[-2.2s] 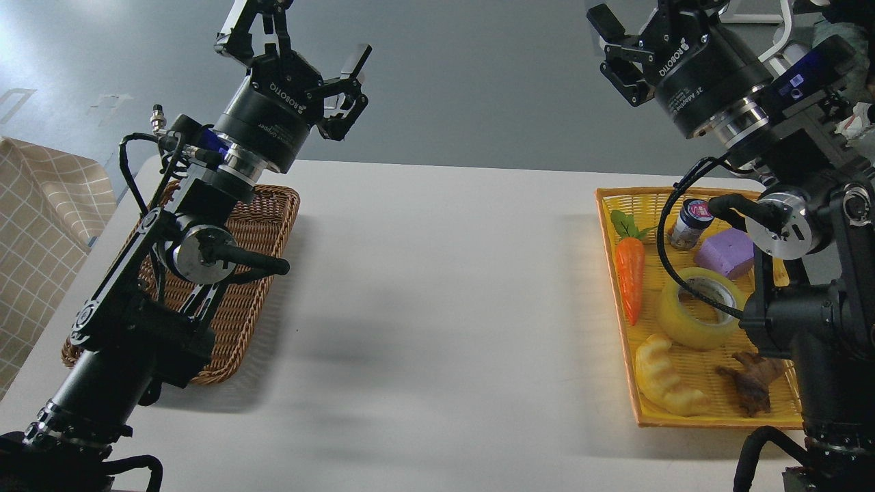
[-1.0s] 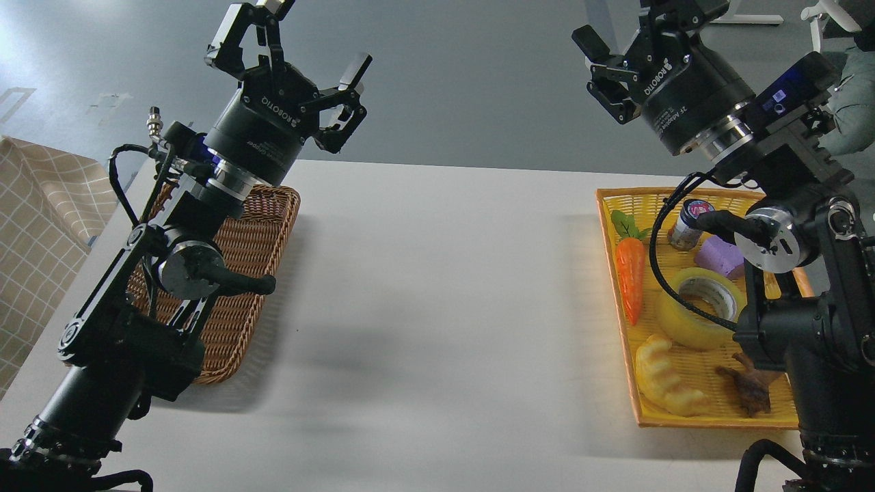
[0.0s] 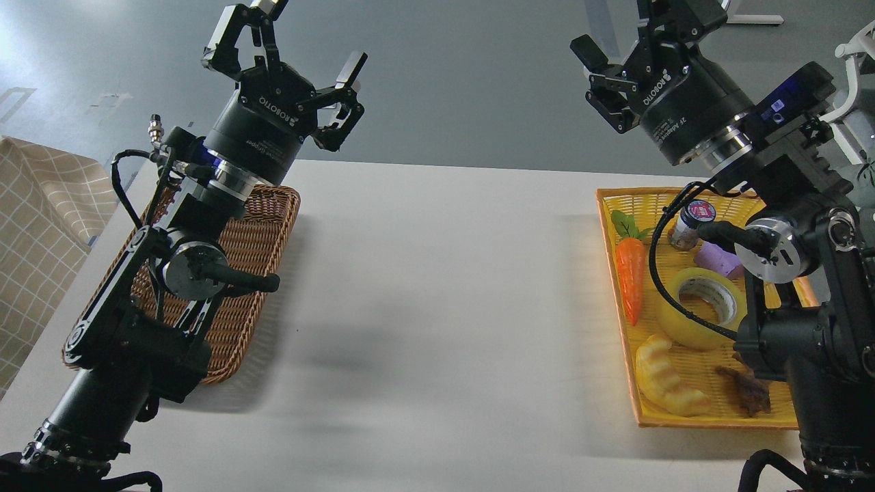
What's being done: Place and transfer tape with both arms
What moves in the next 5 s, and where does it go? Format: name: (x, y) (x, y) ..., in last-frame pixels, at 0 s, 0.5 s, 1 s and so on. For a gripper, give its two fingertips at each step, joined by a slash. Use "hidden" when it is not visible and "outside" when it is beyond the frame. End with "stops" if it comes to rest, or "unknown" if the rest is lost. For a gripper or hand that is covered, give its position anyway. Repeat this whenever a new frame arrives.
robot's left gripper: outside/(355, 49) outside/(358, 49) outside/(362, 50) outside/(356, 53) outside/(352, 58) outside/(360, 61) outside/(354, 61) outside/(350, 61) (292, 3)/(355, 65) (294, 8)/(356, 69) (292, 13)/(353, 72)
robot's right gripper: outside/(579, 34) outside/(580, 35) outside/(579, 38) (593, 3)/(572, 74) outside/(570, 56) outside/(571, 48) outside/(658, 7) outside (788, 112)/(843, 122) (765, 219)/(825, 221) (759, 277)/(819, 284)

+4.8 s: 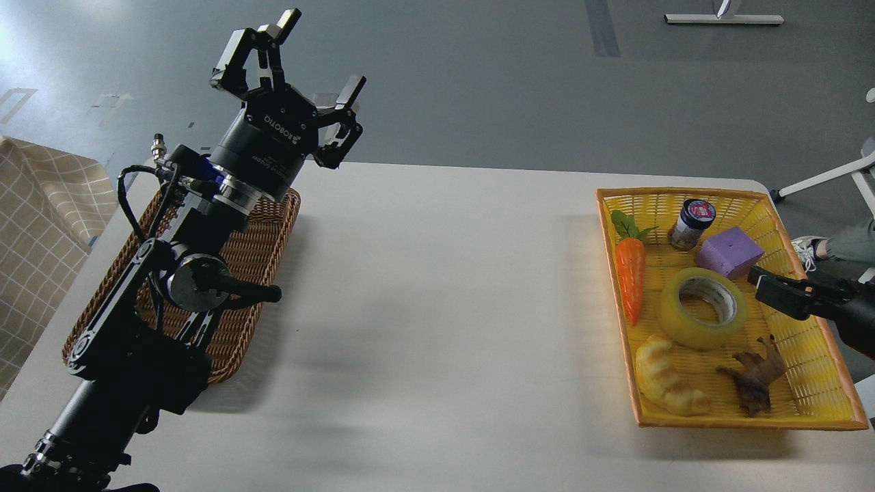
yellow tape roll: (703, 307) (703, 307) (703, 307) (703, 307) (703, 307) (703, 307) (699, 307) (693, 298) (694, 272) (673, 180) (544, 152)
robot's left gripper: (293, 12)/(354, 72) (290, 18)/(351, 77) (287, 17)/(348, 76) (283, 17)/(344, 75) (282, 16)/(343, 75) (282, 19)/(342, 77) (280, 23)/(339, 80) (276, 22)/(336, 79) (276, 29)/(335, 85) stops
robot's right gripper: (750, 274)/(809, 278) (766, 280)/(826, 290) (724, 282)/(780, 286) (708, 286)/(763, 289) (703, 296)/(750, 297) (704, 301)/(740, 303) (714, 301)/(729, 302) (707, 301)/(718, 302) (709, 276)/(720, 278) (715, 148)/(726, 150) (550, 141)/(560, 140)

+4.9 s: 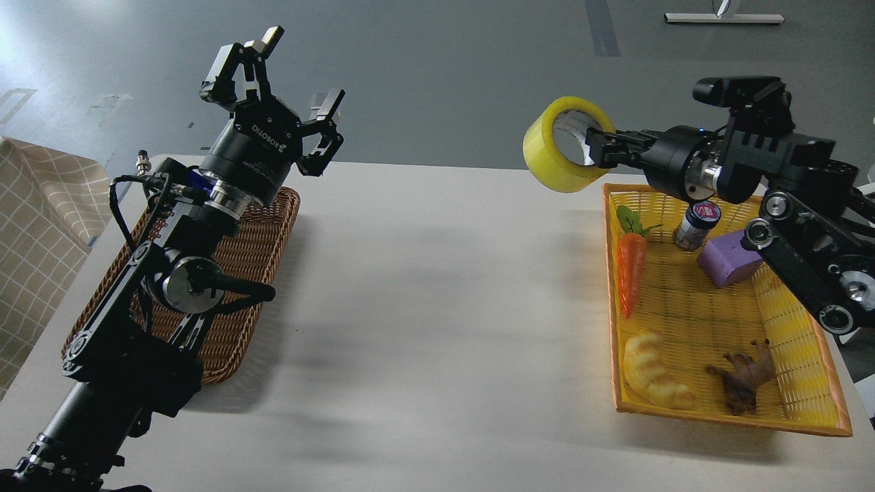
yellow tape roll: (569, 144) (428, 191) (442, 233) (453, 269) (453, 276) (454, 282) stops
robot's left gripper: (276, 31)/(333, 87) (271, 40)/(328, 95) (255, 44)/(312, 98) (250, 49)/(308, 101) (242, 53)/(300, 105) (236, 54)/(295, 106) (234, 50)/(292, 102) (215, 44)/(276, 94) outside outside/(257, 17) (346, 61)/(325, 92)
robot's right gripper: (580, 138)/(590, 137) (445, 177)/(455, 175) (457, 240)/(467, 237) (465, 259)/(477, 255) (458, 277)/(492, 266) (461, 252)/(507, 244) (476, 60)/(518, 83) outside outside outside outside

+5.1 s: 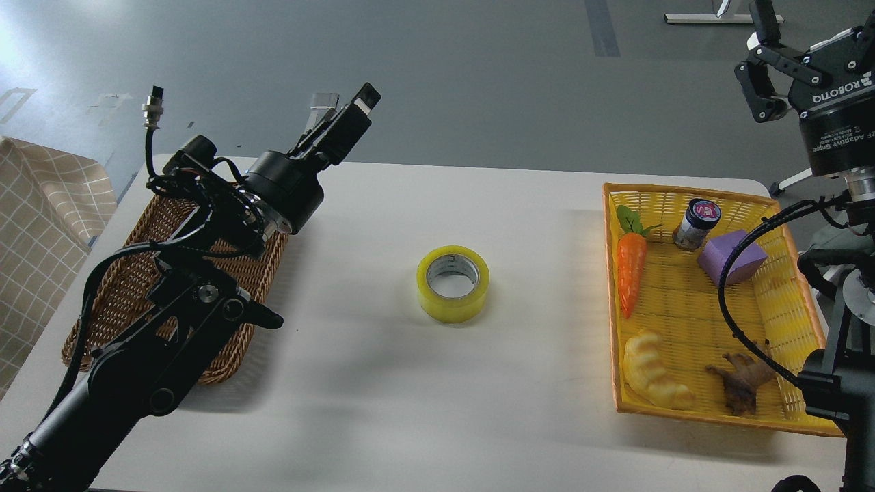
robot's left gripper: (368, 86)/(336, 109) (413, 190)/(362, 190) (406, 219)/(353, 213) (442, 245)/(390, 240) (438, 240)/(386, 234) (462, 252)/(410, 245) (451, 260)/(400, 252) (454, 270)/(405, 262) (449, 278)/(415, 271) (431, 281)/(418, 278) (423, 268)/(423, 268)
robot's right gripper: outside outside/(768, 1) outside outside/(740, 3) outside/(738, 11) outside/(737, 18) outside/(738, 25) outside/(735, 36) outside/(735, 39) outside/(733, 50) (820, 0)/(729, 62)

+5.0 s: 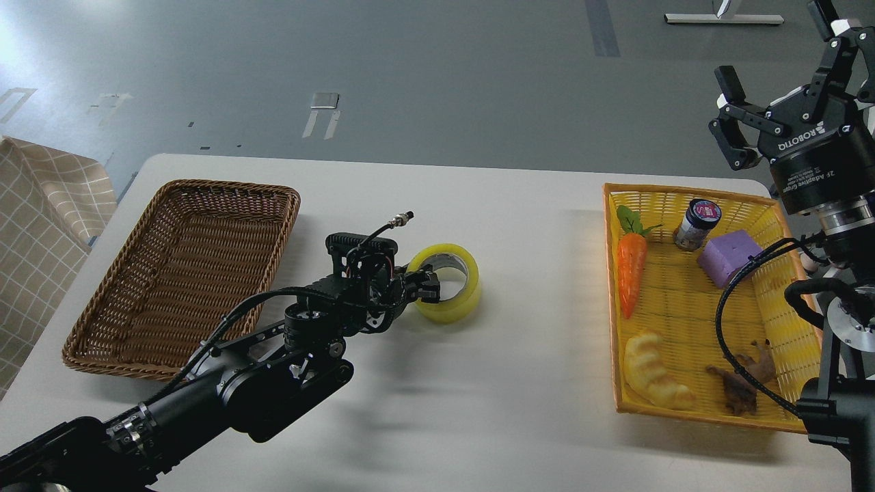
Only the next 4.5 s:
yellow tape roll: (443, 283) (394, 201) (277, 178) (230, 210) (200, 225) (196, 242) (191, 260) (191, 271) stops
robot's left gripper: (423, 270)/(423, 270) (375, 190)/(374, 190) (250, 162)/(249, 162) (208, 200)/(208, 200) (170, 216)/(169, 216) (151, 243)/(147, 242) (184, 252)/(144, 245) (169, 256)/(116, 248) (173, 63)/(151, 90) outside
robot's right gripper: (820, 0)/(729, 62) outside/(729, 58) (816, 2)/(727, 63) (815, 9)/(727, 69) (814, 9)/(725, 69) (799, 13)/(714, 73) (797, 14)/(712, 75) (796, 18)/(712, 78) (794, 20)/(710, 79) outside/(677, 39)

